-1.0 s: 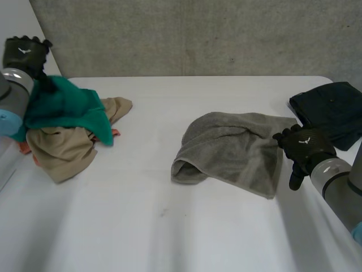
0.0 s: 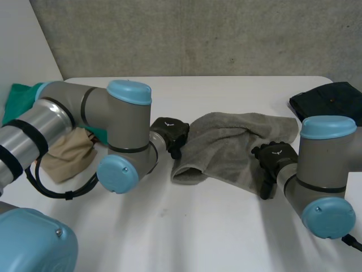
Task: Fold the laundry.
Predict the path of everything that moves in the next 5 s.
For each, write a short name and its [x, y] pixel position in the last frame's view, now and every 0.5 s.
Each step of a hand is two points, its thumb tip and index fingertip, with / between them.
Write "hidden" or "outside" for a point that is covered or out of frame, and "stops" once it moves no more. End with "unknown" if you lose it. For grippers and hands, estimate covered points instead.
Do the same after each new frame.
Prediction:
grey towel: [234, 150] [232, 147] [223, 143] [246, 144] [262, 142] [268, 125] [212, 142] [195, 161] [196, 162] [199, 161] [206, 154]
left black-gloved robot hand: [177, 157]/[186, 137] [166, 158]/[177, 126] [159, 175]/[171, 133] [140, 113]/[143, 93] [164, 147]/[171, 117] [221, 189]/[227, 178] [158, 117]/[163, 107] [110, 150]/[120, 107] [100, 165]/[110, 143] [104, 161]/[112, 143] [90, 137]/[96, 126]
right black-gloved robot hand: [264, 197]/[253, 152] [263, 173]/[255, 143] [270, 114]/[264, 100] [293, 96]/[284, 83] [301, 83]/[292, 69] [290, 64]/[281, 47] [299, 142]/[293, 128] [300, 150]/[294, 135] [298, 155]/[291, 138] [306, 150]/[299, 135] [326, 136]/[319, 119]

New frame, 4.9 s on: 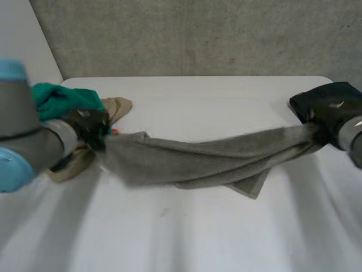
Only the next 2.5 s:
grey towel: [205, 159] [211, 114] [211, 24] [212, 61] [213, 98] [213, 128]
left black-gloved robot hand: [101, 148]/[106, 137] [57, 106]/[64, 92] outside outside outside [109, 128]/[114, 114]
right black-gloved robot hand: [318, 140]/[311, 125] [350, 122]/[344, 102] outside outside outside [280, 162]/[268, 140]

